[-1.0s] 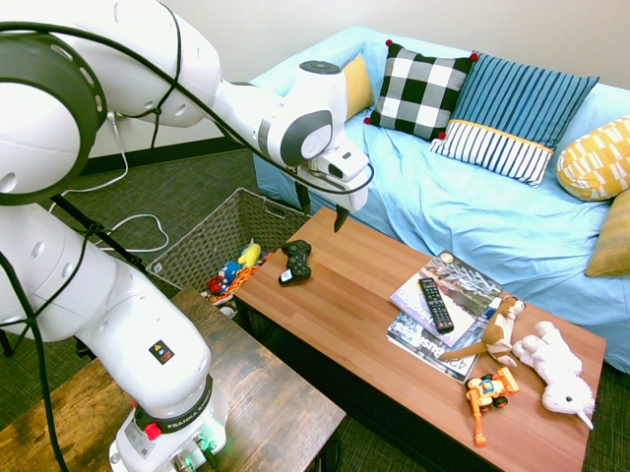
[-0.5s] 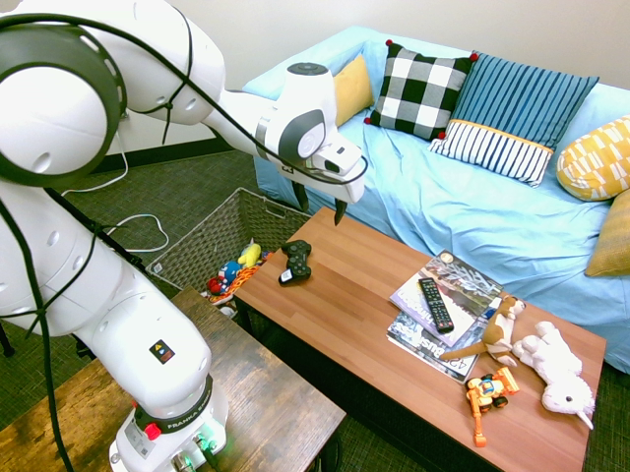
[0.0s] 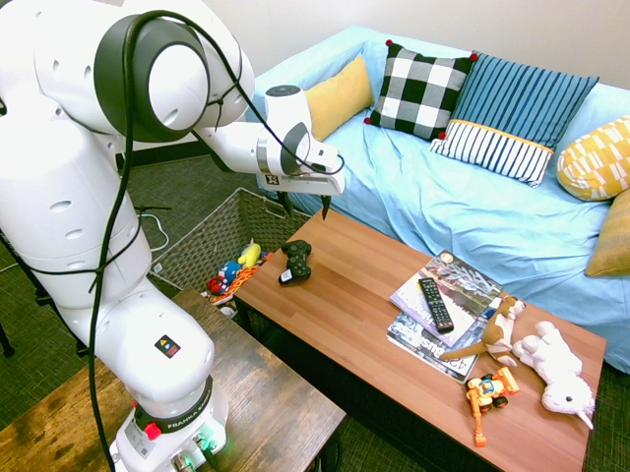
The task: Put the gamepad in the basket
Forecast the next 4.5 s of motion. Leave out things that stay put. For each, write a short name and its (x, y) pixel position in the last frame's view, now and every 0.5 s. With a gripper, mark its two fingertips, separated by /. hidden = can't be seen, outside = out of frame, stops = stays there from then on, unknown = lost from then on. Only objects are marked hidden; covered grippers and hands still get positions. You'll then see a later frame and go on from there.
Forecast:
black gamepad: (296, 262) (296, 262) (296, 262) (296, 262) (297, 261) (301, 260) (286, 237) (262, 204) (241, 215) (249, 231)
robot gripper: (290, 217)/(324, 219) (282, 234)/(315, 235) (286, 248)/(317, 249) (287, 255)/(315, 257) (289, 260)/(314, 262) (294, 260)/(312, 262) (280, 238)/(296, 240) (257, 205)/(271, 206) (236, 217)/(251, 218) (244, 234)/(257, 235)

